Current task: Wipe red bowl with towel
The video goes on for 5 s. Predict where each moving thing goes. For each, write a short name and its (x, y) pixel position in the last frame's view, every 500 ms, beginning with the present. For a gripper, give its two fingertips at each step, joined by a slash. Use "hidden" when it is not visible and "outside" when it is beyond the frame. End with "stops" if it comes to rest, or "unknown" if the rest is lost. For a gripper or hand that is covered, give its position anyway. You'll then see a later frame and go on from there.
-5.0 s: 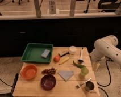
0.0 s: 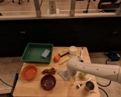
gray towel: (66, 75) (64, 75) (63, 75) (61, 76) (59, 76) (58, 76) (56, 76) (55, 77) (53, 77) (52, 77) (50, 77)
robot's right gripper: (73, 82)/(68, 70) (73, 83)/(67, 71) (72, 83)/(67, 71) (72, 83)/(66, 72) (72, 83)/(66, 73) (70, 81)/(67, 75) (69, 78)/(69, 77) (69, 77)/(68, 76) (66, 77)/(65, 76) (61, 77)/(60, 76) (56, 78)/(56, 77)

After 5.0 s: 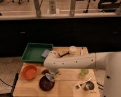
gray towel: (50, 77) (49, 77) (48, 76) (47, 76) (46, 75) (45, 75) (44, 74) (42, 74) (41, 73) (40, 72) (39, 72)
dark purple bowl: (47, 83) (46, 84) (46, 84) (45, 85) (45, 85) (44, 86) (44, 86) (43, 87) (43, 87) (42, 88) (41, 88)
robot's right gripper: (56, 78)/(56, 77) (53, 80)/(52, 79) (49, 79)/(48, 79) (47, 79)/(46, 78) (47, 77)/(46, 76) (47, 75)/(46, 74) (46, 73)/(46, 72) (46, 72)/(45, 71) (45, 72)/(45, 71) (44, 71)/(44, 71) (43, 71)/(43, 71)

